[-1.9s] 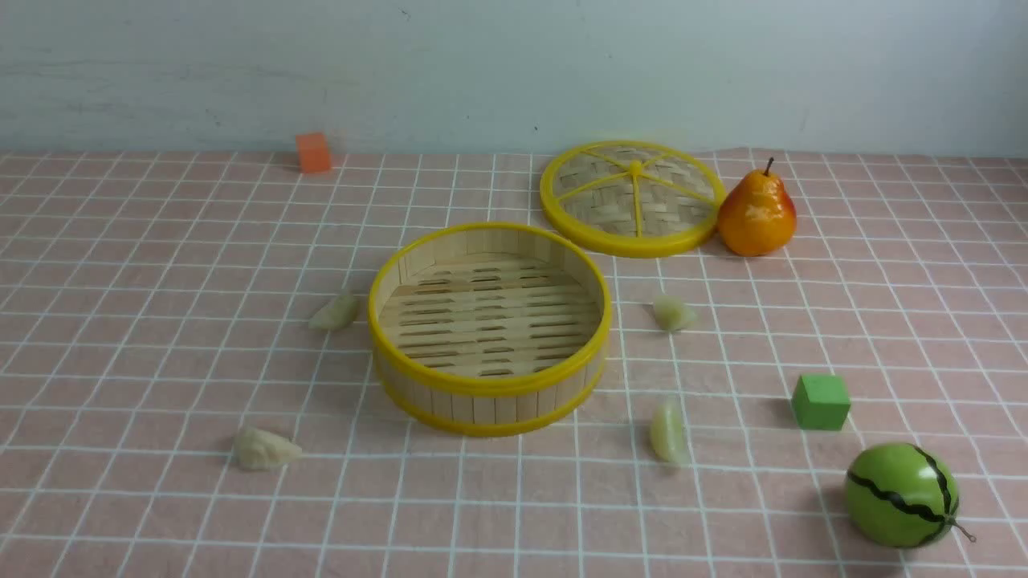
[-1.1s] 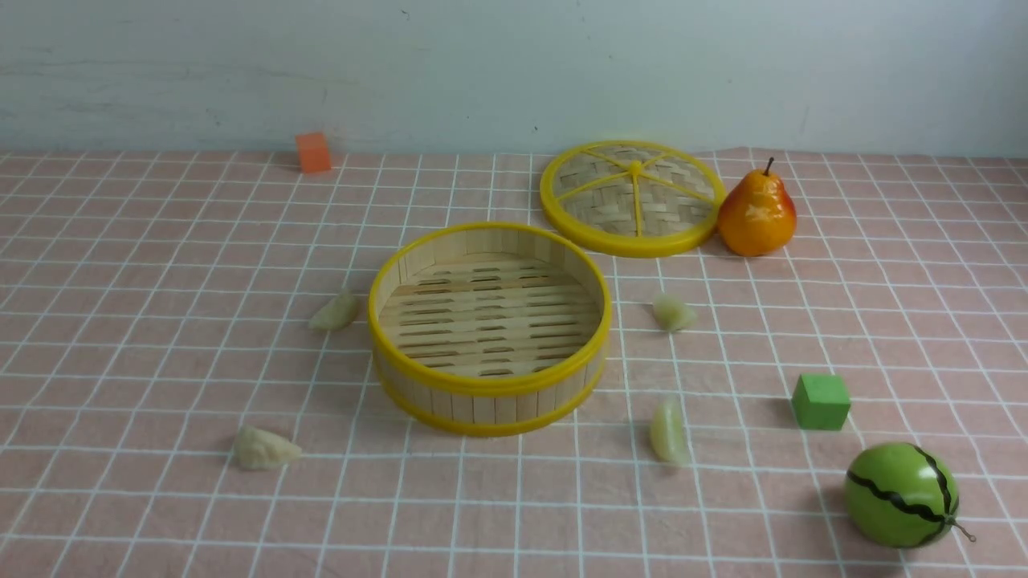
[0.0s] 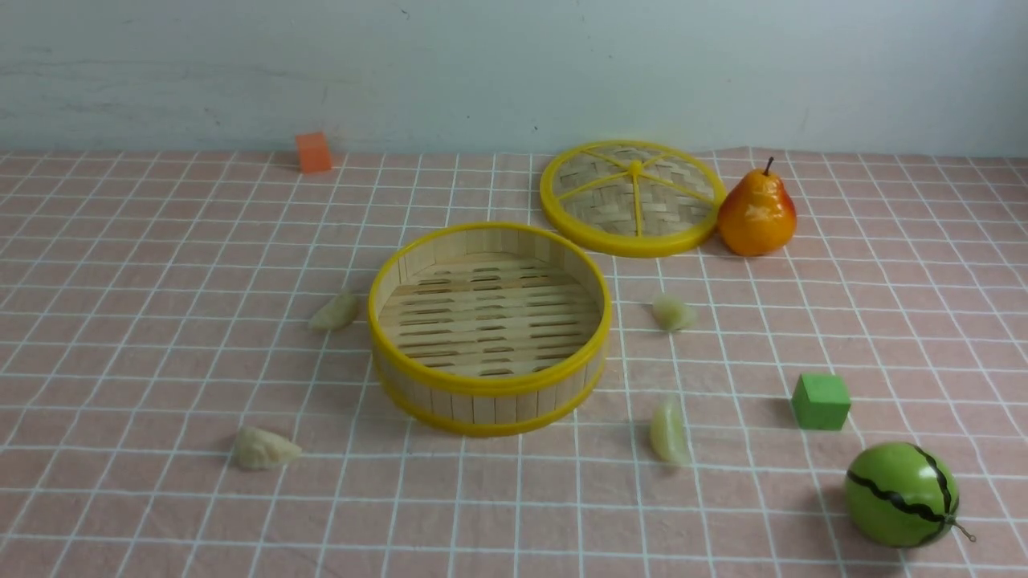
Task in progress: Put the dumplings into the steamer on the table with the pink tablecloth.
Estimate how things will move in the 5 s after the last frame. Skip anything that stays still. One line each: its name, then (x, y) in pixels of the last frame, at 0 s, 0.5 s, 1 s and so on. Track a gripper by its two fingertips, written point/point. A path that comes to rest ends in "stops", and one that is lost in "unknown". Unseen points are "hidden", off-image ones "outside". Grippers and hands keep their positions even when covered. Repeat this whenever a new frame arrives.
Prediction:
white dumpling: (336, 311) (336, 311) (336, 311) (333, 282) (329, 252) (451, 287) (453, 292) (453, 292) (453, 292) (453, 292) hidden
white dumpling: (265, 448) (265, 448) (265, 448) (265, 448) (265, 448) (265, 448) (265, 448) (268, 444) (290, 411) (304, 392) hidden
robot's left gripper: outside (72, 216)/(72, 216) (282, 264)/(283, 264) (322, 303)/(359, 313) (342, 244)/(360, 246) (458, 264)/(484, 263) (363, 183)/(411, 182) (231, 388)/(278, 373) (238, 452)/(289, 433) (384, 266)/(430, 266) (444, 332)/(482, 340)
robot's right gripper: outside outside (853, 496)/(855, 495) (845, 495)/(847, 494) (838, 491)/(842, 489) (810, 499)/(814, 497) (806, 514)/(812, 512) (765, 520)/(771, 517) (753, 528)/(761, 525) stops

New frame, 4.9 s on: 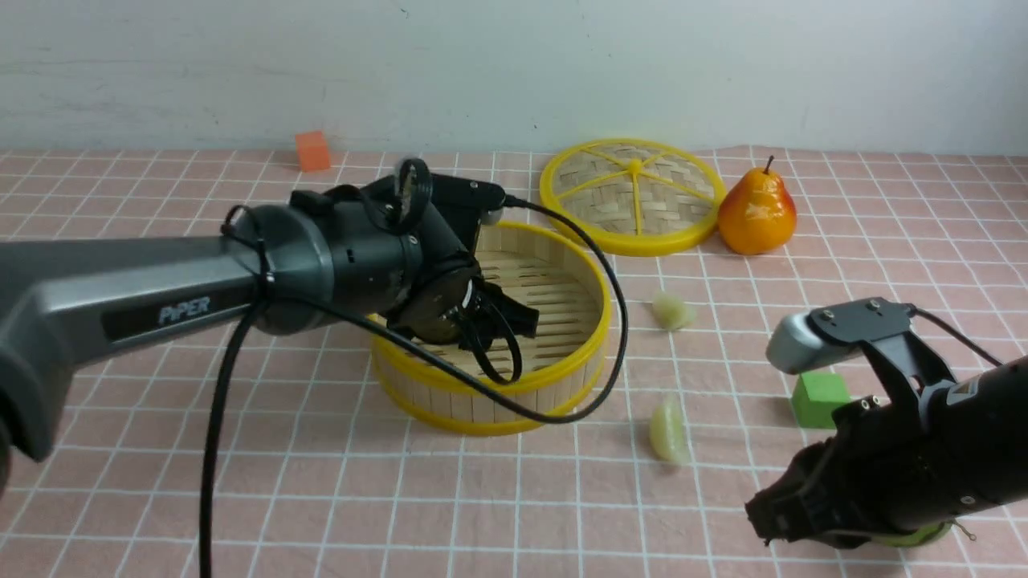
pale green dumpling: (671, 311) (671, 311) (671, 311) (680, 303) (658, 283) (527, 256) (548, 296) stops
pale green dumpling: (668, 432) (668, 432) (668, 432) (668, 432) (668, 432) (668, 432) (668, 432) (668, 432) (674, 434) (582, 396) (521, 359)
robot's left gripper: (445, 319)/(483, 327) (397, 247)/(454, 259) (178, 319)/(178, 319) outside outside (14, 534)/(14, 534) (20, 549)/(20, 549) (44, 532)/(45, 532) stops
robot's right gripper: (751, 522)/(760, 517) (750, 516)/(760, 511) (678, 361)/(710, 348) (650, 303)/(682, 296) (656, 242)/(678, 236) (511, 277)/(530, 266) (523, 204)/(568, 183) (738, 299)/(797, 291) (639, 417)/(682, 406) (646, 297)/(677, 286) (501, 321)/(528, 309)

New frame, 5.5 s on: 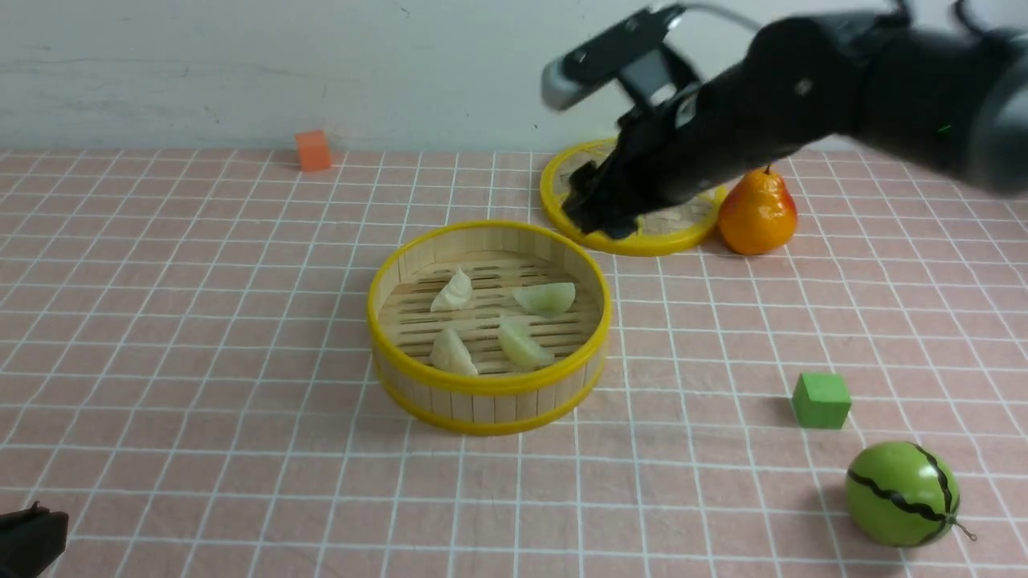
robot's left gripper: (38, 528)/(46, 530) (36, 527)/(47, 530) (34, 526)/(48, 531) (33, 526)/(50, 531) (31, 526)/(50, 532) (29, 526)/(51, 534) (28, 532)/(50, 539) outside outside stops
robot's right gripper: (570, 212)/(623, 174) outside (961, 479)/(963, 477) outside outside outside outside stops

